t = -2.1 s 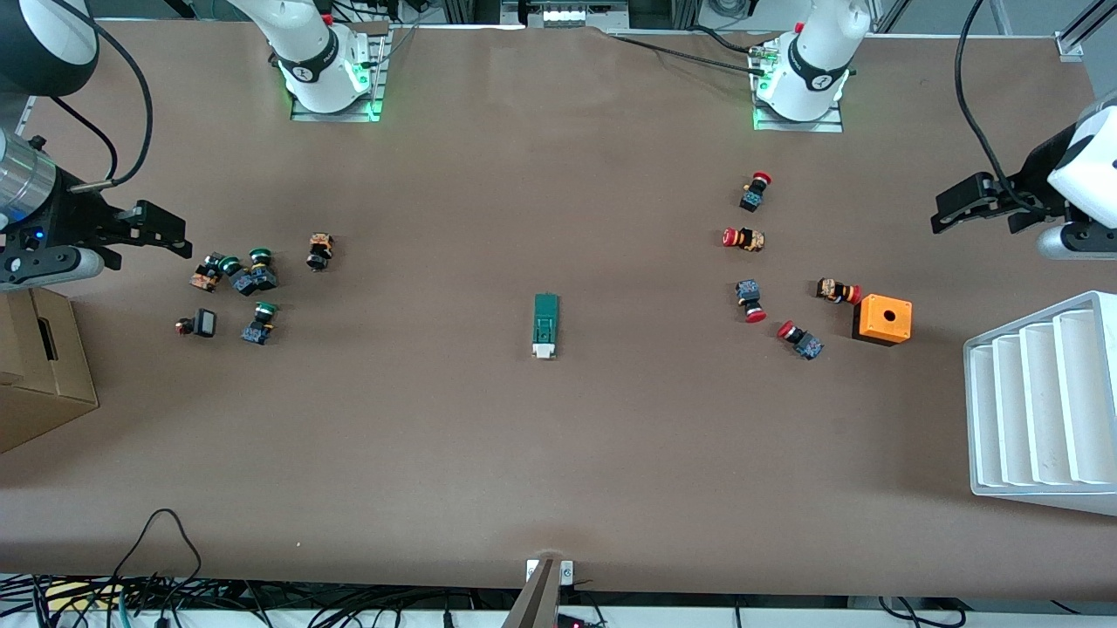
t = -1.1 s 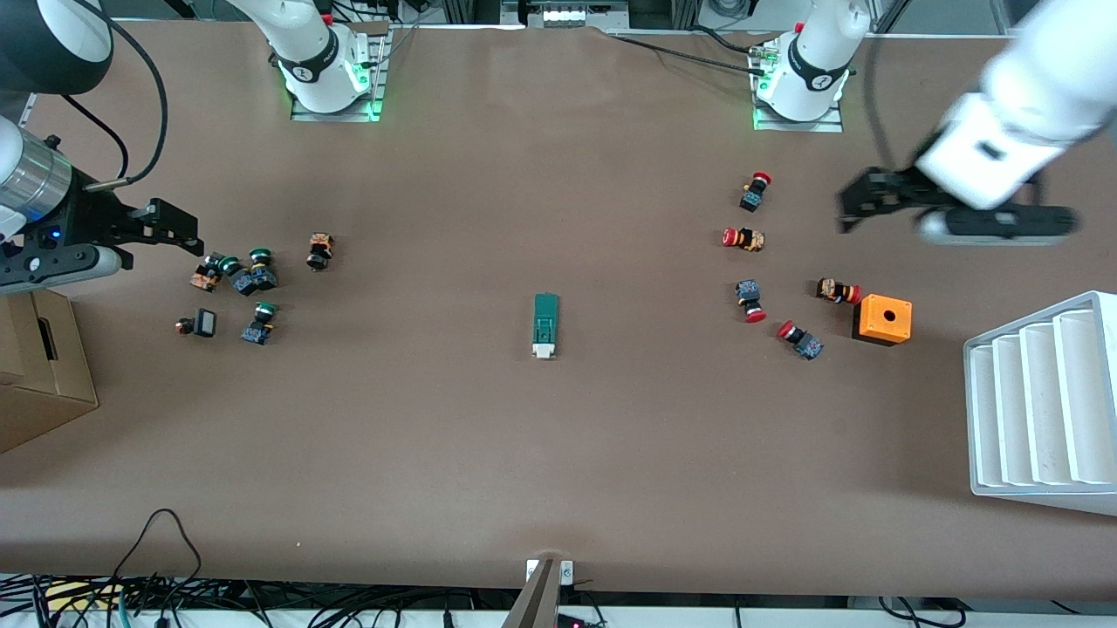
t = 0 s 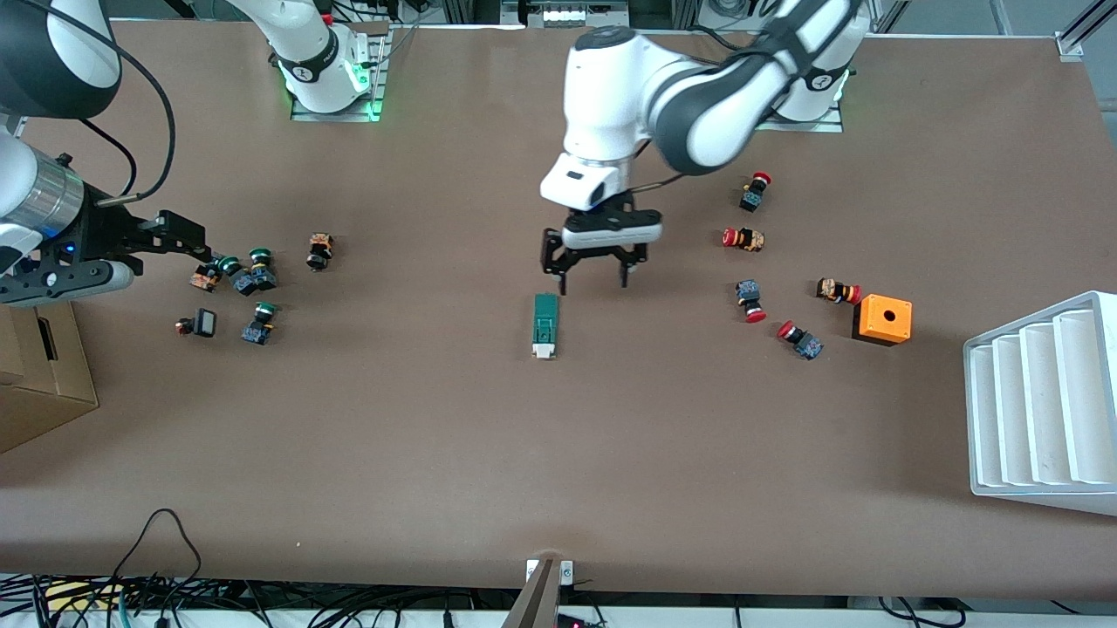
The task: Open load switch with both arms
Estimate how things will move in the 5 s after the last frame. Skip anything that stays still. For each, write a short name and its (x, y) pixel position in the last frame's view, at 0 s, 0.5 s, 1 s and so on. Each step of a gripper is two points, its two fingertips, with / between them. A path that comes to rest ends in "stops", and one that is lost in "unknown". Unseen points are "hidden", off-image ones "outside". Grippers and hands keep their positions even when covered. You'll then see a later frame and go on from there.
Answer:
robot's left gripper: (562, 293)/(618, 286) (533, 287)/(582, 285) (532, 291)/(577, 289) (520, 292)/(564, 291) (517, 297)/(561, 300) (519, 304)/(559, 306) (532, 308)/(556, 309) stops
robot's right gripper: (144, 270)/(206, 258) (151, 280)/(212, 266) (198, 342)/(252, 338) (277, 374)/(319, 394) (393, 385)/(419, 425) (479, 377)/(490, 423) (537, 365)/(541, 398) (547, 346)/(551, 378) (548, 337)/(552, 366) stops

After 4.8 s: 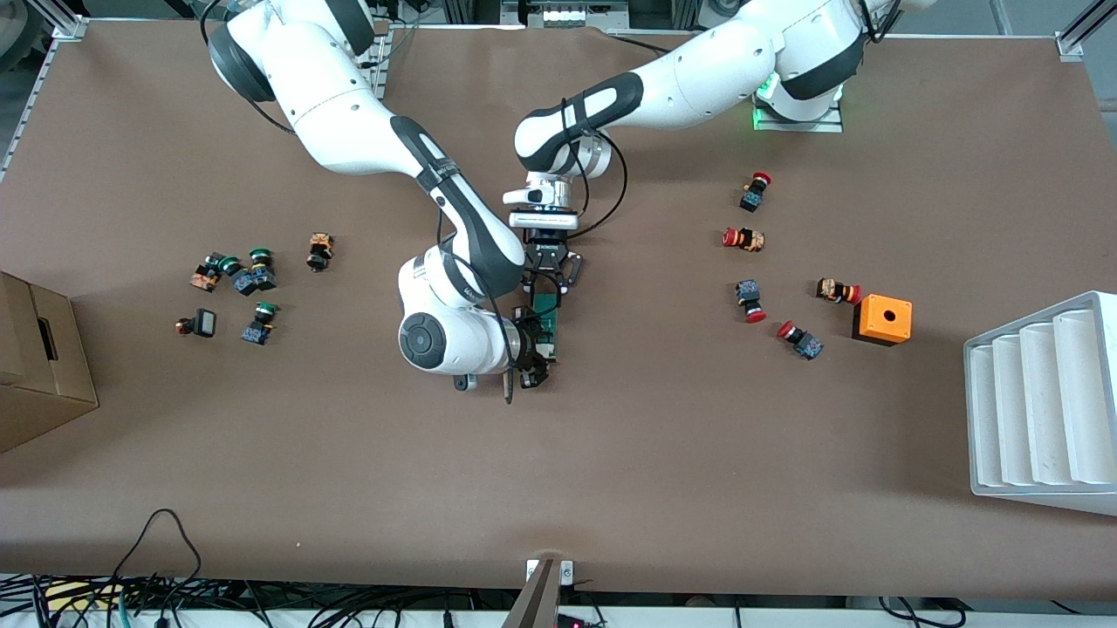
robot's right gripper: (548, 336)/(551, 360) (543, 336)/(546, 365) (546, 338)/(549, 359) (547, 342)/(550, 357) (547, 341)/(549, 356) (547, 333)/(549, 348) (547, 326)/(549, 341) (543, 317)/(545, 332) (543, 310)/(546, 324) (544, 303)/(547, 317) (543, 299)/(546, 313)

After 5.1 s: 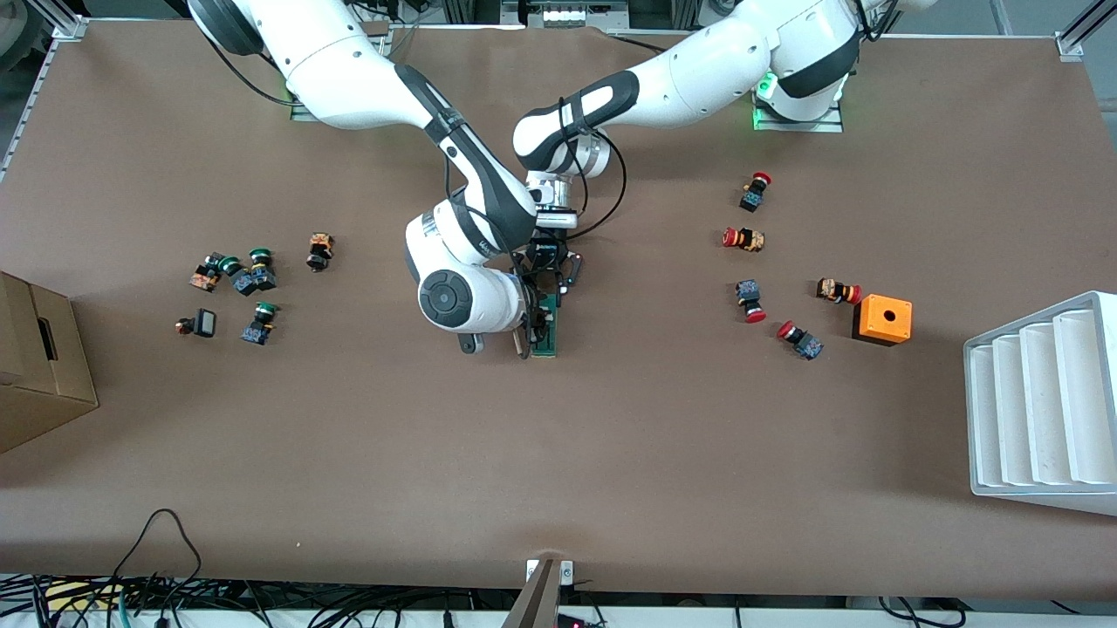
robot's left gripper: (532, 308)/(556, 309) (532, 308)/(556, 309) (532, 308)/(556, 309) (532, 308)/(556, 309) (532, 308)/(556, 309) (532, 308)/(556, 309) (522, 312)/(567, 312) (509, 281)/(557, 278) (518, 249)/(574, 241) (583, 269)/(646, 263) (688, 273)/(753, 268)
robot's right gripper: (542, 299)/(546, 313) (539, 297)/(543, 311) (538, 302)/(542, 315) (540, 303)/(543, 315) (539, 303)/(543, 317) (510, 297)/(526, 341) (397, 298)/(432, 336) (268, 267)/(318, 285) (177, 236)/(236, 239) (163, 243)/(225, 241) (151, 244)/(215, 242)

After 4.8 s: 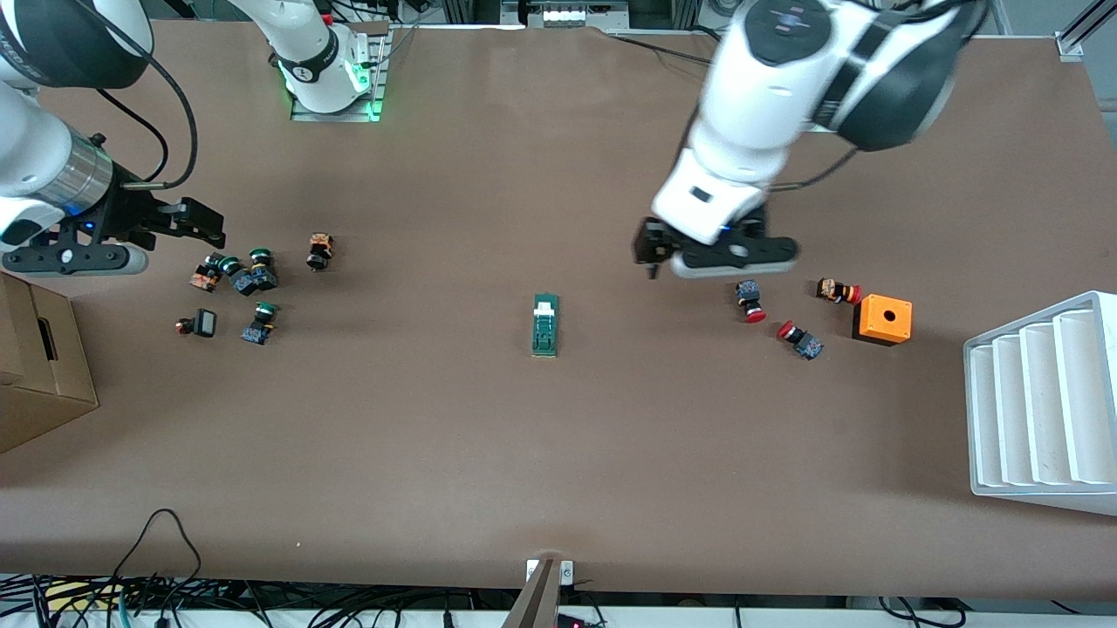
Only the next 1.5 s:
robot's left gripper: (650, 274)/(715, 269) (768, 272)/(833, 264) (877, 256)/(942, 248) (975, 238)/(1040, 230)
robot's right gripper: (156, 245)/(220, 243) (148, 243)/(213, 241) (140, 244)/(205, 242) (123, 257)/(192, 257)

